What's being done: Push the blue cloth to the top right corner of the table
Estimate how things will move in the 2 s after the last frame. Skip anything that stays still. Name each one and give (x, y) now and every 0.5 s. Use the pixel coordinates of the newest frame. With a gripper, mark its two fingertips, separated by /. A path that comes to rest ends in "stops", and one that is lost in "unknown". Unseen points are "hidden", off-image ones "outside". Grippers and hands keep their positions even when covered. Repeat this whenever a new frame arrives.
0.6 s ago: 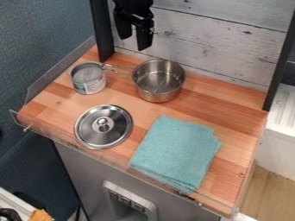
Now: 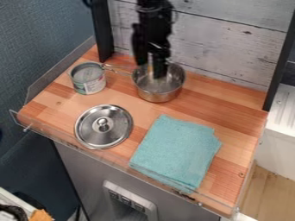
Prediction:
blue cloth: (175, 153) (175, 153) (175, 153) (179, 149) (187, 144)
black robot gripper: (141, 65)/(159, 78) (162, 87)/(181, 105) (164, 115)/(185, 138) (172, 124)/(192, 148) (182, 122)/(203, 143)

